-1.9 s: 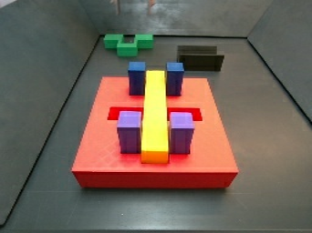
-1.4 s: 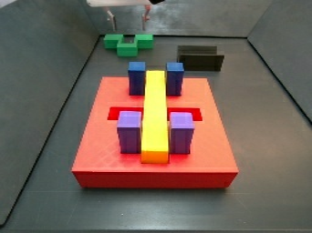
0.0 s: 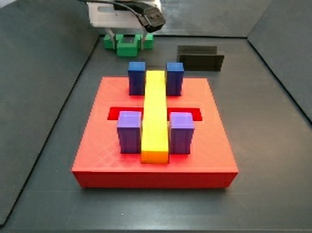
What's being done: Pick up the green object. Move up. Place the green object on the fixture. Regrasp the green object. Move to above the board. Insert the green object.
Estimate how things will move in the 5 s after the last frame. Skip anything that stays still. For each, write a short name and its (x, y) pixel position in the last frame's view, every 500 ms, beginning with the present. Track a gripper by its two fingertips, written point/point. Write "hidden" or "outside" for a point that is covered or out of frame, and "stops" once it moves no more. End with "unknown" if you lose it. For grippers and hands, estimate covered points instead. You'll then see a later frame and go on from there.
green arch-shaped block: (128, 44) (129, 44) (129, 44) (129, 45) (128, 45) (133, 38) (140, 25) (148, 13) (159, 12) (171, 12) (182, 13)
gripper: (141, 48)/(115, 47) (141, 51)/(115, 50) (134, 51)/(123, 50) (133, 52)/(122, 52) (132, 52)/(121, 51) (131, 38)/(119, 38) (134, 33)/(122, 32) (153, 18)/(140, 18) (167, 10)/(153, 11) (178, 11)/(164, 12) (192, 10)/(177, 12)

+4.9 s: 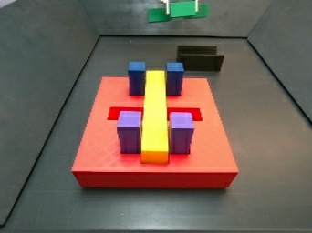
green arch-shaped block: (180, 12) (192, 18) (204, 23) (210, 33) (207, 43) (204, 46) (203, 48) stops
gripper: (188, 11)/(174, 13) (203, 12)/(188, 14) (213, 18)/(197, 19) (221, 27)/(206, 29) (217, 40)/(203, 42) (220, 43)/(194, 44) (224, 43)/(192, 45) (228, 26)/(194, 27) (228, 28)/(193, 27) (229, 32)/(194, 30) (241, 35)/(205, 38)

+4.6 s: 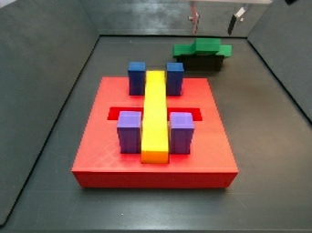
green arch-shaped block: (203, 49) (203, 49) (203, 49) (203, 49) (203, 49) (203, 49) (203, 49) (203, 49) (204, 48) (206, 44) (209, 28)
gripper: (230, 32)/(195, 32) (242, 34)/(206, 38) (239, 29)/(202, 32) (226, 29)/(194, 32) (221, 37)/(190, 39) (217, 44)/(187, 45) (219, 48)/(189, 49) (212, 48)/(199, 48) (213, 47)/(199, 47) (214, 46)/(200, 47) (223, 12)/(207, 13)

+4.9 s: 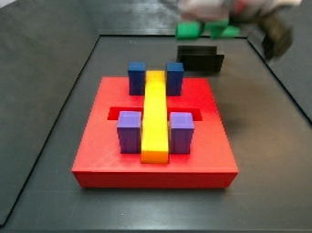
green arch-shaped block: (209, 28) hidden hidden hidden hidden hidden hidden (167, 59) (155, 71) (156, 81) (155, 89)
gripper: (219, 27)/(205, 28) outside outside outside outside outside (179, 2)/(148, 2) (178, 41)/(151, 39) (168, 57)/(143, 56) (168, 65)/(143, 64) (167, 77)/(142, 77)

